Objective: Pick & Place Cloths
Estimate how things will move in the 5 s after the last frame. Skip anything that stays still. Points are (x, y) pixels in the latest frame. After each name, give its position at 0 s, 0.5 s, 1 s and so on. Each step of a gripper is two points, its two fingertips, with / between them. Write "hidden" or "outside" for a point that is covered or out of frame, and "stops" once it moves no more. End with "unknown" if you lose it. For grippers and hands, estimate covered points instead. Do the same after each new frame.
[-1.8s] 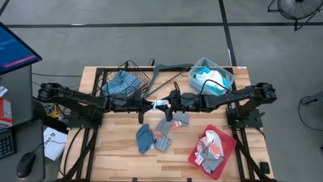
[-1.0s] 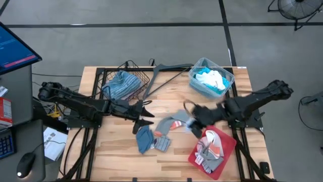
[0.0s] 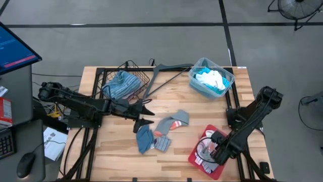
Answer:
blue sock: (144, 139) (144, 139) (145, 138) (146, 138) (146, 135) (149, 123) (152, 110) (152, 112) (153, 113) (175, 123) (199, 144)
robot's left gripper: (155, 116)/(154, 123) (149, 130)/(145, 140) (148, 138)/(143, 147) (146, 139)/(145, 144) (146, 136)/(146, 136) (149, 114)/(149, 114) (151, 110)/(151, 110) (151, 113)/(151, 113) (151, 114)/(151, 115) (150, 118)/(149, 125) (150, 116)/(149, 124)
robot's right gripper: (221, 149)/(224, 147) (217, 155)/(226, 145) (217, 156)/(225, 147) (215, 159)/(222, 150) (196, 148)/(201, 139) (167, 120)/(171, 108) (155, 113)/(159, 102) (151, 115)/(154, 106) (154, 112)/(154, 112) (177, 124)/(177, 123) (210, 149)/(210, 149)

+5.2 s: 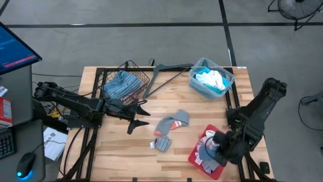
blue sock: (207, 151) (205, 156) (204, 159) stops
gray and orange sock: (172, 122) (172, 122) (172, 122) (172, 122) (172, 122) (171, 122) (170, 122) (165, 123) (160, 122) (159, 120) (162, 118)
robot's left gripper: (150, 116)/(149, 124) (150, 114)/(150, 121) (151, 114)/(150, 121) (158, 118)/(158, 126) (164, 126)/(163, 133) (161, 126)/(161, 132) (162, 126)/(162, 126) (161, 116)/(161, 116) (157, 111)/(157, 111) stops
robot's right gripper: (216, 153)/(216, 153) (211, 162)/(212, 162) (212, 165)/(214, 160) (212, 160)/(217, 152) (208, 155)/(213, 148) (207, 154)/(212, 147) (200, 145)/(204, 138) (176, 125)/(179, 115) (166, 116)/(169, 107) (154, 117)/(157, 108) (159, 111)/(159, 111)

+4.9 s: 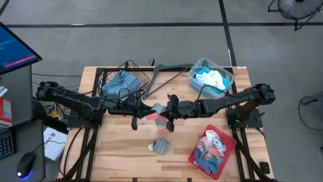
gray and orange sock: (159, 117) (179, 126) (198, 135) (209, 142) (210, 145) (210, 148) (210, 150) (210, 151) (210, 152) stops
robot's left gripper: (156, 110)/(156, 110) (156, 111)/(156, 114) (156, 113)/(155, 117) (156, 113)/(155, 117) (156, 112)/(155, 116) (156, 112)/(155, 116) (155, 113)/(155, 117) (155, 113)/(155, 117) (155, 113)/(154, 117) (155, 118)/(155, 122) (159, 131)/(156, 139)
robot's right gripper: (157, 113)/(157, 112) (177, 107)/(177, 107) (198, 126)/(198, 126) (219, 137)/(219, 137) (223, 148)/(223, 148) (214, 152)/(214, 152) (212, 162)/(216, 156) (212, 148)/(214, 145) (207, 147)/(207, 147) (208, 149)/(209, 148) (203, 145)/(206, 141)

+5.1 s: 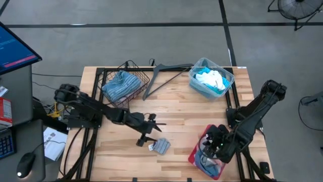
small gray striped sock: (160, 146) (161, 146) (161, 142) (159, 134) (153, 125) (154, 126) (156, 123) (157, 121) (158, 122) (170, 124) (206, 141)
robot's left gripper: (161, 132)/(158, 141) (160, 148)/(156, 156) (161, 143)/(160, 145) (164, 137)/(163, 137) (152, 127)/(152, 127) (152, 126)/(152, 126) (153, 123)/(153, 123) (156, 123)/(156, 123) (156, 123)/(156, 123) (156, 123)/(156, 125) (155, 123)/(155, 127)
robot's right gripper: (203, 144)/(206, 139) (200, 143)/(204, 138) (195, 147)/(199, 143) (179, 146)/(180, 140) (166, 131)/(168, 120) (162, 128)/(162, 115) (161, 125)/(162, 113) (161, 126)/(162, 113) (160, 124)/(160, 118) (170, 118)/(170, 118) (212, 136)/(212, 136)

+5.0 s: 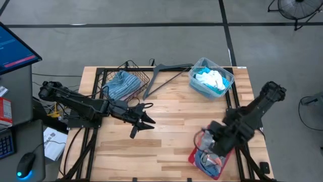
small gray striped sock: (206, 141) (214, 149) stops
robot's left gripper: (155, 123)/(155, 127) (156, 122)/(155, 126) (155, 122)/(155, 126) (146, 115)/(144, 119) (124, 89)/(124, 89) (103, 94)/(103, 94) (120, 109)/(120, 109) (123, 112)/(123, 112) (126, 115)/(126, 115) stops
robot's right gripper: (212, 136)/(212, 136) (223, 149)/(224, 148) (217, 157)/(220, 153) (211, 157)/(214, 152) (197, 114)/(197, 110) (210, 95)/(210, 95) (208, 104)/(208, 104) (209, 108)/(209, 108) (206, 111)/(206, 111) stops

